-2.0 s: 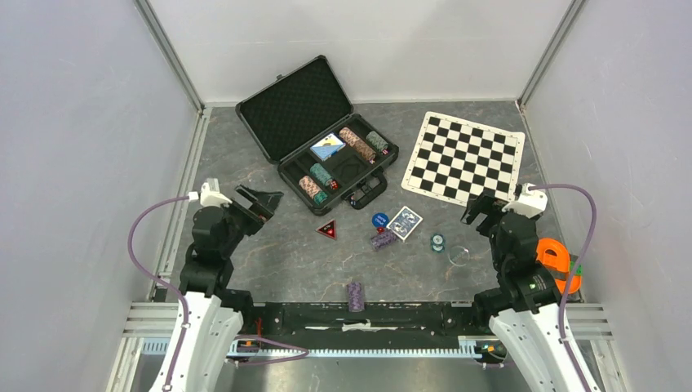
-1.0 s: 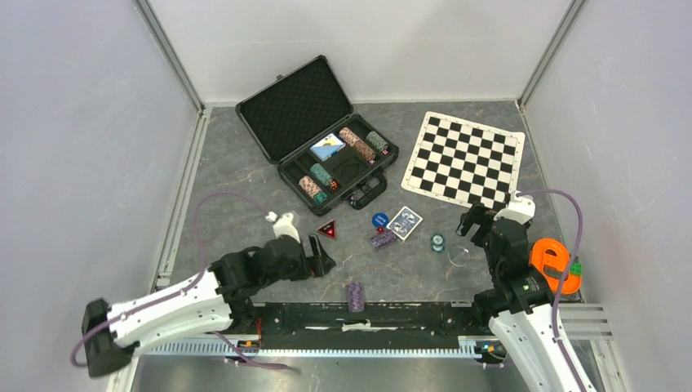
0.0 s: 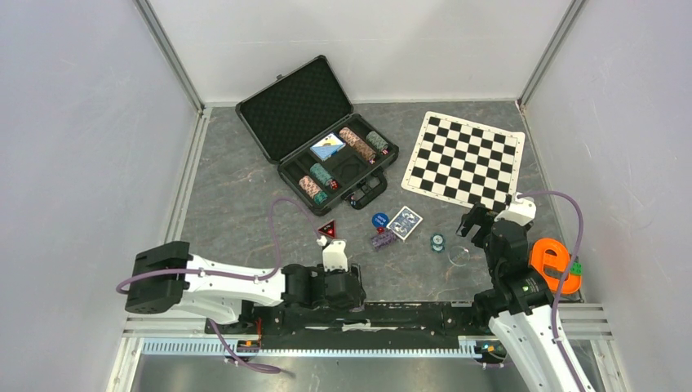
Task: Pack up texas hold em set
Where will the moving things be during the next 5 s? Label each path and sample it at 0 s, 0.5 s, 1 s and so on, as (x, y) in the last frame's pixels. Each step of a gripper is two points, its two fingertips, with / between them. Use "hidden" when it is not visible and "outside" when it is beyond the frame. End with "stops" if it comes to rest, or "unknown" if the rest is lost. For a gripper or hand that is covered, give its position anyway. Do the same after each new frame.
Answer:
purple poker chip stack: (355, 297) (359, 298) hidden hidden hidden hidden (294, 171) (294, 171) (294, 171) (294, 171) hidden
robot's left gripper: (344, 293)/(365, 294) (346, 287)/(363, 287) (351, 292)/(372, 293) (347, 287)/(360, 288) (307, 200)/(318, 195) (283, 169)/(291, 161) (288, 162)/(296, 154) (288, 170)/(296, 163) (287, 169)/(305, 153) (298, 177)/(316, 164) (325, 197)/(341, 196)
robot's right gripper: (464, 215)/(496, 225) (465, 215)/(496, 225) (465, 215)/(496, 225) (465, 215)/(496, 225) (457, 219)/(488, 228) (454, 208)/(484, 215) (455, 209)/(486, 216) (457, 210)/(488, 219) stops

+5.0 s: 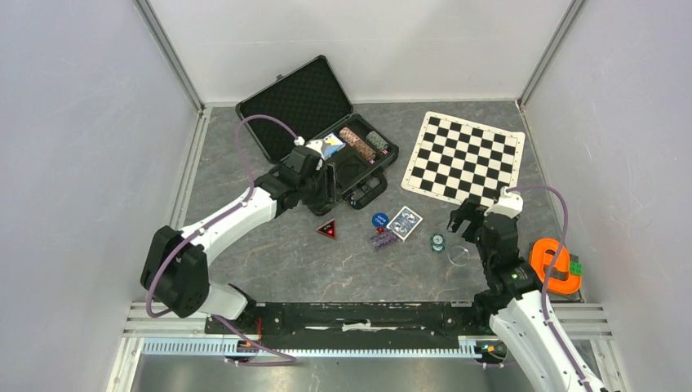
robot's left gripper: (325, 197)/(341, 197) (334, 209)/(340, 211) (327, 205)/(335, 209) (327, 204)/(335, 208) (326, 202)/(334, 206) (324, 200)/(334, 204) (321, 198)/(331, 204) (319, 200)/(332, 208) (321, 199)/(335, 206) stops
robot's right gripper: (453, 212)/(482, 221) (449, 216)/(479, 224) (448, 216)/(478, 223) (448, 216)/(477, 223) (446, 216)/(476, 223) (446, 216)/(475, 223) (446, 216)/(475, 223) (445, 217)/(475, 224) (444, 225)/(474, 227) (430, 240)/(456, 237) (430, 239)/(451, 235)

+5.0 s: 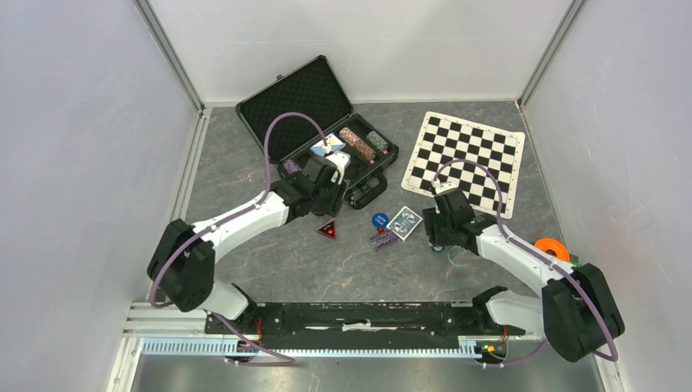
green poker chip: (437, 239) hidden hidden hidden hidden hidden (431, 245) (420, 240) (405, 233) (390, 226) (390, 226)
robot's left gripper: (325, 199)/(339, 205) (324, 200)/(341, 206) (324, 203)/(340, 209) (323, 205)/(340, 211) (322, 205)/(340, 211) (322, 205)/(340, 211) (320, 204)/(346, 210) (340, 212)/(362, 213) (375, 218)/(388, 214) (381, 218)/(393, 211) (386, 218)/(395, 213)
robot's right gripper: (430, 239)/(450, 235) (429, 240)/(445, 236) (431, 241)/(443, 238) (431, 246)/(446, 242) (429, 248)/(447, 243) (431, 246)/(443, 243) (428, 244)/(440, 241) (419, 240)/(430, 236) (393, 225)/(400, 217) stops

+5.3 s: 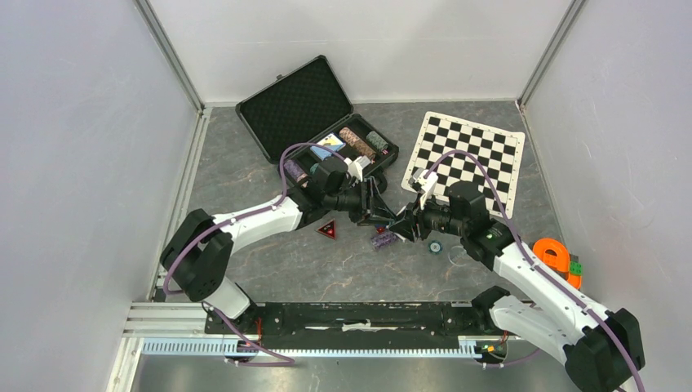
green poker chip: (390, 226) (389, 225) (364, 207) hidden hidden hidden hidden hidden hidden hidden hidden
robot's left gripper: (389, 222)/(397, 219) (394, 222)/(394, 222) (368, 207)/(368, 207) (336, 199)/(336, 199) (331, 201)/(331, 201) (326, 198)/(326, 198) (325, 194)/(325, 194) (324, 194)/(327, 197) (323, 190)/(329, 197) (324, 184)/(349, 200) (313, 191)/(341, 195)
robot's right gripper: (390, 226)/(397, 217) (390, 227)/(397, 218) (394, 226)/(413, 207) (396, 230)/(415, 213) (395, 230)/(415, 214) (395, 231)/(414, 215) (395, 231)/(414, 215) (397, 229)/(417, 214) (415, 223)/(441, 214) (426, 247)/(448, 239) (427, 250)/(444, 245)

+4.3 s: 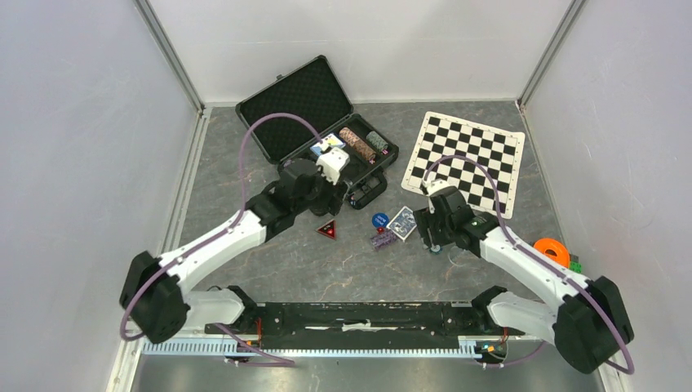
green poker chip: (435, 247) (435, 247) (435, 247) (434, 247) (431, 248) (429, 248) (427, 248) (425, 245) (421, 240) (481, 215) (481, 215)
robot's left gripper: (326, 179)/(347, 195) (313, 187)/(341, 193) (312, 196)/(340, 200) (312, 198)/(339, 201) (332, 202)/(357, 202) (332, 203)/(357, 203) (332, 202)/(357, 202) (338, 204)/(363, 204) (349, 211)/(373, 209) stops
robot's right gripper: (423, 238)/(447, 231) (425, 250)/(444, 244) (428, 249)/(444, 245) (431, 248)/(442, 245) (418, 238)/(436, 233) (422, 252)/(441, 245) (423, 252)/(439, 246) (425, 249)/(435, 245) (421, 243)/(443, 234) (454, 210)/(485, 212) (465, 211)/(489, 218)

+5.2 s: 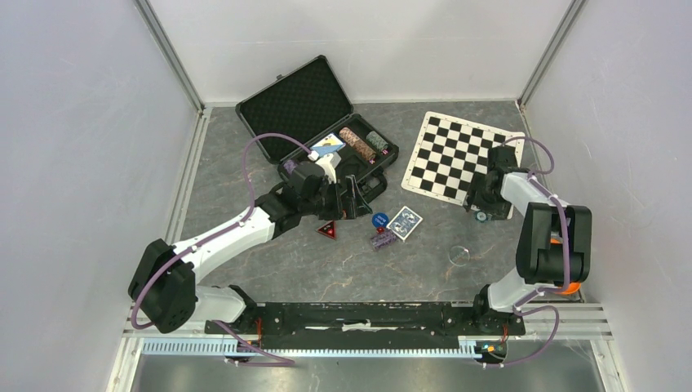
green poker chip: (481, 215) (481, 215) (479, 215) (476, 221) (447, 219) (423, 222) (412, 220) (408, 215) (404, 213) (397, 209) (377, 197)
robot's left gripper: (347, 212)/(371, 211) (347, 212)/(371, 211) (347, 212)/(371, 211) (348, 213)/(371, 212) (357, 215)/(379, 213) (385, 206)/(400, 200) (396, 210)/(409, 200) (403, 214)/(412, 206) (407, 212)/(413, 207) (409, 212)/(409, 212) (375, 189)/(375, 189)
robot's right gripper: (470, 210)/(493, 218) (473, 211)/(492, 219) (477, 212)/(489, 217) (473, 217)/(485, 222) (449, 214)/(460, 216) (418, 218)/(428, 216) (410, 217)/(419, 213) (407, 213)/(416, 208) (403, 213)/(411, 208) (395, 216)/(415, 205) (400, 208)/(425, 195)

